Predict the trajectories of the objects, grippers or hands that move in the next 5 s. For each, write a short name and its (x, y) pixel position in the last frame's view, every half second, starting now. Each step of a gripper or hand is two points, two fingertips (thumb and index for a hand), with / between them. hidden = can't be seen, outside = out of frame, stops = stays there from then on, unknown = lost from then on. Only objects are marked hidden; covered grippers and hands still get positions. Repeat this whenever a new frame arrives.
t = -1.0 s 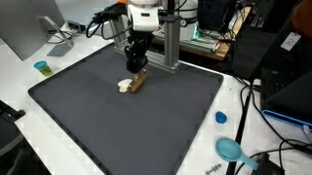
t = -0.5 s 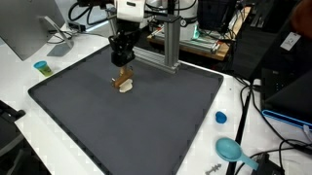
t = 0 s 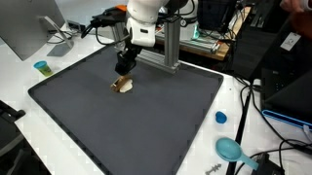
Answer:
wooden roller with black grip: (123, 77) (131, 78) (140, 79) (128, 71) (130, 76) (128, 77) (124, 78) (121, 74) (117, 54) (121, 31) (136, 17)
white VR controller: (308, 2) hidden hidden hidden (299, 6) (284, 16) (275, 16) (271, 15) hidden hidden hidden
human hand: (292, 2)/(282, 6) outside outside outside (286, 6)/(276, 12) (275, 11)/(266, 25) (271, 10)/(260, 25) (266, 9)/(256, 22) outside outside outside
gripper: (125, 68)/(131, 63) (136, 70)/(141, 64) (140, 68)/(146, 63) (126, 59)/(135, 56) (131, 67)/(139, 63) (130, 70)/(137, 65) (126, 72)/(133, 66) (119, 70)/(127, 66) (108, 46)/(118, 43) (111, 7)/(123, 6) outside

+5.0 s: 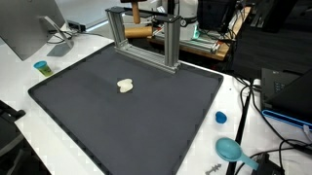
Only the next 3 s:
wooden roller with black grip: (136, 17) (143, 19) (152, 21) (154, 25) (154, 24) (152, 24) (132, 64)
gripper: outside outside (144, 2)/(152, 4) (147, 10)/(155, 11) (148, 5)/(159, 6) (142, 2)/(159, 1) outside

